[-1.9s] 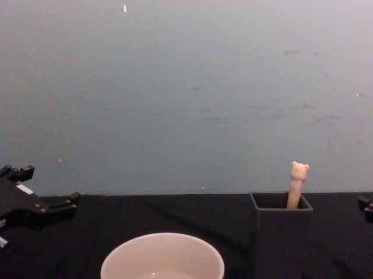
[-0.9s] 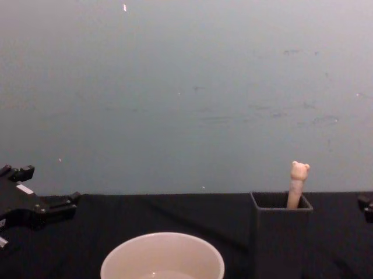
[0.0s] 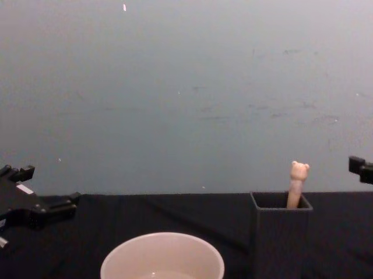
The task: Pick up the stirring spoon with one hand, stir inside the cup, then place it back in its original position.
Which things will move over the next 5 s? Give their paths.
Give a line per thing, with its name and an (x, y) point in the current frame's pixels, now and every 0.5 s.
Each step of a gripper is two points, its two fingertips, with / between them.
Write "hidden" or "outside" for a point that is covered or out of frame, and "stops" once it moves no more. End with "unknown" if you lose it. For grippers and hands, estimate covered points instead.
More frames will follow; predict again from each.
spoon with bear-shaped handle: (290, 221) (290, 221) (290, 221) (290, 221) (290, 221) (290, 221) (291, 221) (292, 221) (293, 220) (290, 213) (291, 177)
robot's right gripper: (355, 164)/outside (316, 166)/(351, 150) (284, 182)/(317, 167) (278, 185)/(310, 172) (277, 183)/(309, 171) (277, 182)/(308, 171) (284, 180)/(301, 173) (291, 178)/(298, 175) (291, 178)/(298, 175) (289, 172)/(296, 169) (297, 132)/(304, 130)

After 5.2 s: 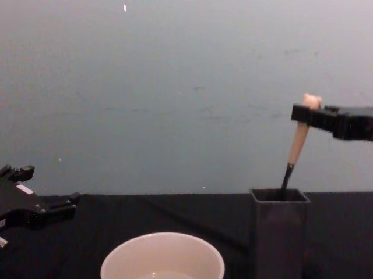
spoon with bear-shaped handle: (291, 163) (285, 113) (252, 110) (209, 148) (184, 191) (170, 220) (156, 250) (160, 245) (174, 227) (186, 230) (168, 238)
robot's right gripper: (298, 113)/(305, 111) (304, 51)/(311, 51) (265, 53)/(271, 54) (212, 91)/(219, 91) (187, 137)/(194, 134) (170, 183)/(177, 176) (146, 208)/(153, 200) (131, 206)/(139, 198) (158, 178)/(165, 172) (176, 180)/(183, 173) (158, 188)/(165, 180)

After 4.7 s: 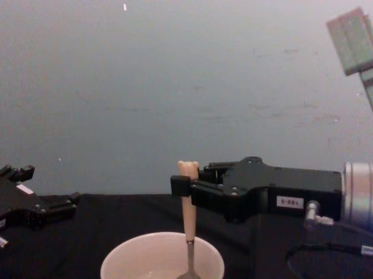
spoon with bear-shaped handle: (190, 235) (153, 240) (148, 233) (147, 233) (148, 240) (149, 246) (146, 237) (162, 223) (174, 235) (173, 241) (170, 234)
robot's right gripper: (177, 182)/(184, 175) (141, 185)/(148, 178) (126, 188)/(134, 181) (147, 177)/(154, 171) (173, 184)/(180, 177) (152, 201)/(159, 192) (126, 190)/(134, 184) (145, 176)/(152, 170) (163, 180)/(170, 174) (145, 202)/(152, 194) (132, 191)/(140, 185)

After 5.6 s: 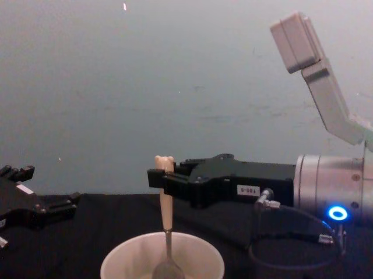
spoon with bear-shaped handle: (167, 226) (175, 212) (198, 171) (226, 123) (261, 100) (286, 116) (288, 142) (286, 170) (285, 196) (288, 210) (291, 214)
robot's right gripper: (154, 176)/(162, 171) (163, 164)/(171, 160) (175, 120)/(184, 118) (215, 65)/(223, 66) (268, 42)/(275, 44) (290, 62)/(297, 63) (290, 88)/(297, 88) (285, 119)/(292, 118) (283, 150)/(290, 148) (285, 167)/(293, 165) (289, 172)/(296, 171)

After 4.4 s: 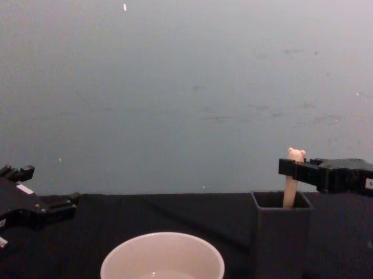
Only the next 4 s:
spoon with bear-shaped handle: (287, 209) (290, 213) (292, 215) (292, 217) (292, 220) stops
robot's right gripper: (285, 166)/(292, 164) (289, 172)/(296, 171) (289, 171)/(296, 170) (284, 171)/(298, 168) (276, 173)/(305, 167) (297, 98)/(336, 92) (333, 138)/outside (333, 199)/outside (333, 197)/outside

